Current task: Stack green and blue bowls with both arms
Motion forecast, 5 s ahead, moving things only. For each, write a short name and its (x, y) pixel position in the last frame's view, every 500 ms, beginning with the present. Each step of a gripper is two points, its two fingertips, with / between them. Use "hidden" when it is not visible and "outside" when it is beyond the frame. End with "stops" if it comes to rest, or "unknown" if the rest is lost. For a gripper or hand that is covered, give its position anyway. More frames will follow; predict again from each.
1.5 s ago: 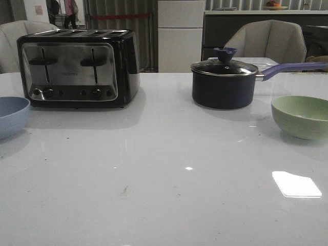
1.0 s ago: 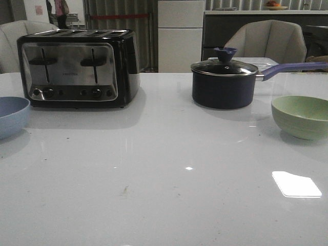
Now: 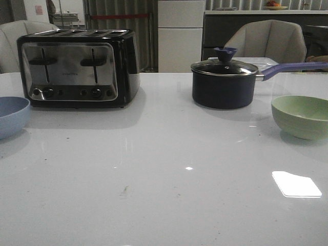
green bowl: (306, 117) (306, 117) (306, 117) (306, 117) (306, 117) (306, 117) (306, 117) (306, 117) (305, 111) (284, 100) (228, 87)
robot's right gripper: outside outside outside outside outside outside outside outside outside (317, 79)/outside (239, 98)/(249, 97)

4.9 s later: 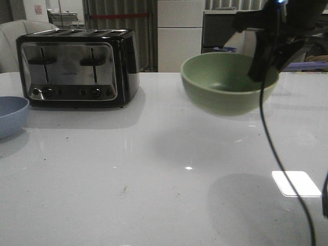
green bowl: (230, 84) (213, 114) (196, 144) (182, 169) stops
robot's right gripper: (248, 87)/(258, 86) (207, 135)/(217, 133) (209, 160)/(219, 158) (201, 155)/(221, 151) (213, 63)/(235, 62) outside outside outside stops

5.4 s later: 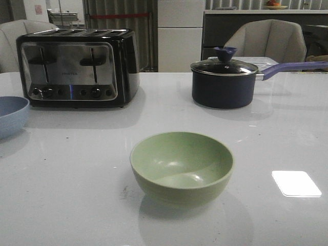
blue bowl: (1, 118) (2, 118) (4, 113) (27, 82) (98, 59) (169, 103) (180, 144) (180, 152) stops
robot's left gripper: outside outside outside outside (84, 51)/(90, 51) (138, 96)/(144, 97) (147, 137)/(154, 138) (142, 138)/(160, 140) (128, 76)/(149, 77) (8, 60)/(27, 63) outside

